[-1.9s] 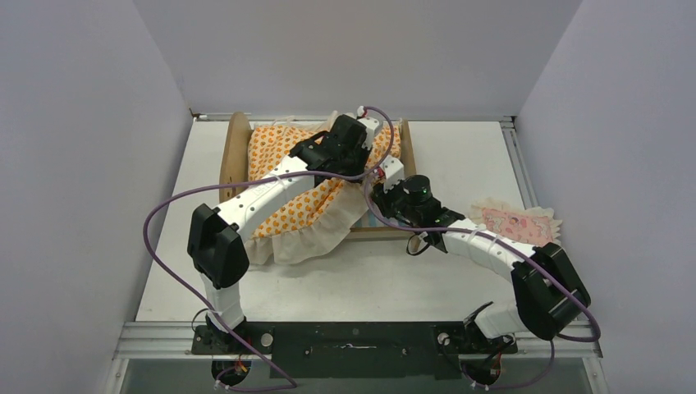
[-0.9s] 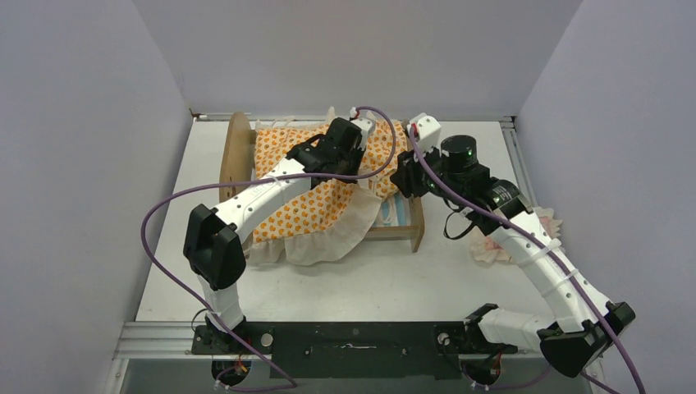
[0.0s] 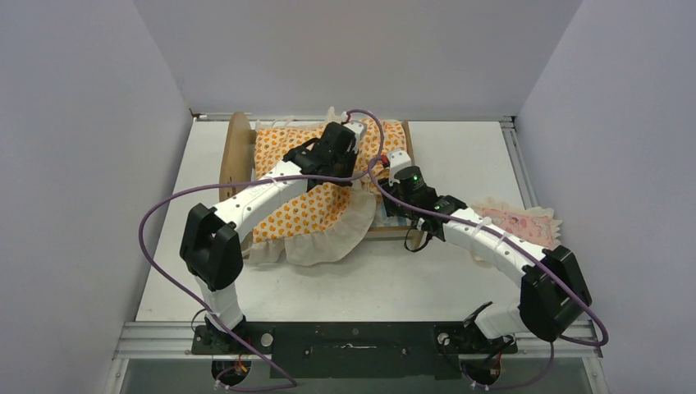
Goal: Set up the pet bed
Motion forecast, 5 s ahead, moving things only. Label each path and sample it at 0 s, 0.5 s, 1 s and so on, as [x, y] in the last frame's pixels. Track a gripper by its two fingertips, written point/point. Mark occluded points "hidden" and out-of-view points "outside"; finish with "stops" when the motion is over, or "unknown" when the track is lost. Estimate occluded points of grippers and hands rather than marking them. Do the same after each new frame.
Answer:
robot's left gripper: [348, 178]/[349, 179] [346, 182]/[348, 182] [345, 183]/[347, 183] [345, 185]/[346, 185] [345, 186]/[346, 187] [345, 187]/[346, 187] [344, 188]/[345, 188] [347, 189]/[348, 190] [336, 184]/[350, 189] [357, 239]/[375, 244] [370, 234]/[389, 235]
robot's right gripper: [385, 202]/[395, 197] [387, 205]/[395, 201] [398, 190]/[401, 188] [409, 224]/[421, 221] [391, 222]/[401, 218] [375, 204]/[384, 202] [378, 208]/[381, 207] [382, 223]/[385, 221] [393, 222]/[395, 222] [393, 213]/[396, 212] [394, 211]/[397, 210]

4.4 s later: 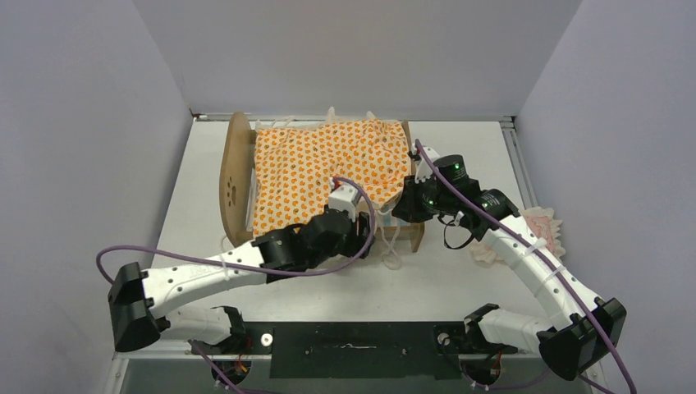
robot's left gripper: [355, 230]/[373, 236] [369, 233]/[388, 234] [373, 234]/[376, 234] [370, 229]/[374, 230] [369, 205]/[388, 205] [367, 201]/[384, 201] [337, 193]/[354, 190] [332, 191]/[350, 188] stops
robot's right gripper: [393, 212]/[396, 212] [394, 211]/[397, 210] [396, 198]/[399, 197] [402, 159]/[405, 156] [396, 189]/[398, 187] [412, 188]/[415, 187] [405, 160]/[409, 157] [409, 172]/[423, 165] [404, 231]/[414, 231] [397, 230]/[407, 231] [407, 230]/[411, 230]

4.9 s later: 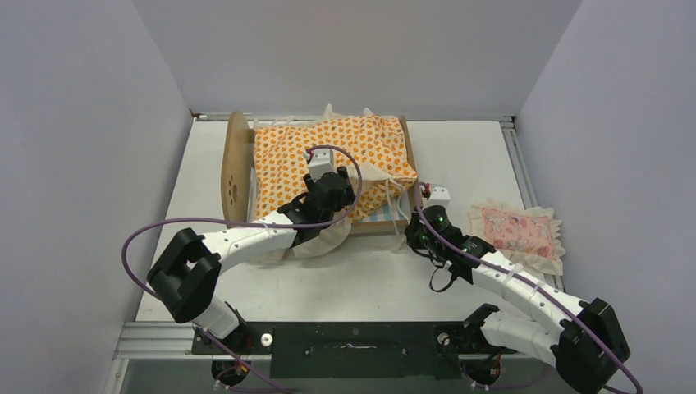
robot's right gripper: [406, 231]/[410, 231] [410, 191]/[414, 190] [407, 201]/[414, 200] [424, 200]/[440, 199] [413, 214]/[426, 212] [401, 207]/[415, 205] [391, 201]/[405, 197] [384, 201]/[391, 198] [393, 165]/[399, 162] [403, 195]/[413, 190] [403, 212]/[409, 210]

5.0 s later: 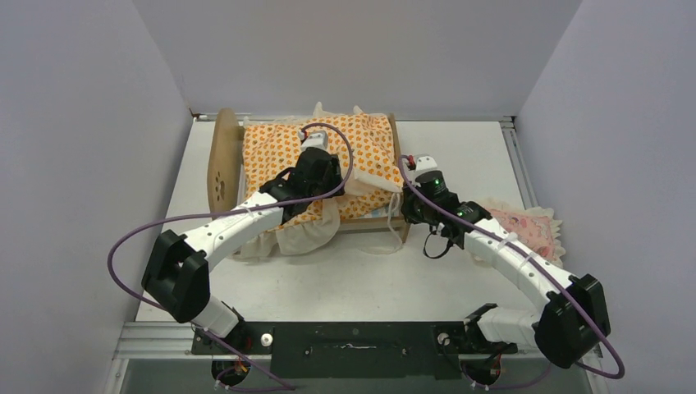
robot's left gripper: [326, 184]/[342, 183] [323, 179]/[341, 178] [356, 196]/[377, 206] [369, 187]/[391, 194] [350, 175]/[369, 177] [350, 175]/[369, 176] [350, 175]/[369, 176] [352, 173]/[370, 175] [351, 173]/[369, 175] [354, 186]/[382, 195] [326, 179]/[360, 188]
robot's right gripper: [404, 209]/[409, 208] [402, 192]/[408, 191] [404, 206]/[410, 205] [402, 207]/[412, 205] [393, 198]/[402, 197] [383, 192]/[390, 190] [393, 176]/[396, 175] [400, 171]/[405, 167] [400, 206]/[413, 201] [405, 223]/[417, 222] [406, 197]/[417, 196]

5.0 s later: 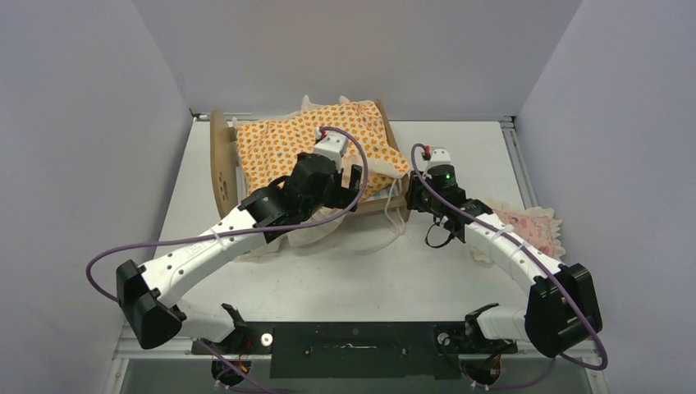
robot's left gripper: [324, 181]/[357, 190] [312, 221]/[343, 231] [323, 237]/[352, 250] [333, 241]/[361, 256] [366, 237]/[389, 254] [380, 244]/[393, 256] [366, 260]/[368, 261] [368, 254]/[369, 254] [395, 296]/[403, 301] [401, 263]/[418, 274] [405, 251]/[407, 252]
robot's right gripper: [407, 197]/[419, 196] [407, 234]/[419, 236] [402, 225]/[413, 228] [408, 229]/[411, 229] [416, 243]/[419, 244] [413, 244]/[416, 244] [418, 232]/[421, 233] [420, 234]/[424, 234] [416, 244]/[420, 244] stops

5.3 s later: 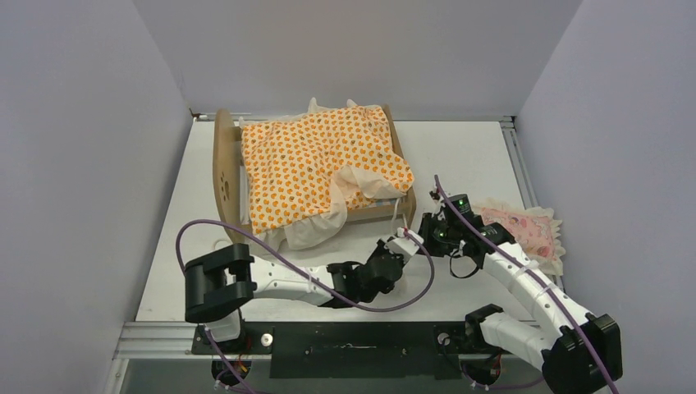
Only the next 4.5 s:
robot's left gripper: [395, 248]/[397, 249] [378, 257]/[387, 268] [369, 239]/[390, 254] [366, 235]/[389, 244] [375, 230]/[398, 236] [377, 228]/[399, 231] [390, 228]/[392, 228] [391, 236]/[393, 236] [399, 242]/[400, 242] [391, 247]/[410, 255]
robot's right gripper: [410, 250]/[413, 250] [406, 263]/[413, 264] [405, 262]/[417, 264] [399, 283]/[413, 283] [408, 282]/[411, 283] [409, 285]/[412, 286] [407, 280]/[410, 280] [402, 241]/[404, 243] [394, 232]/[396, 233] [389, 244]/[391, 245]

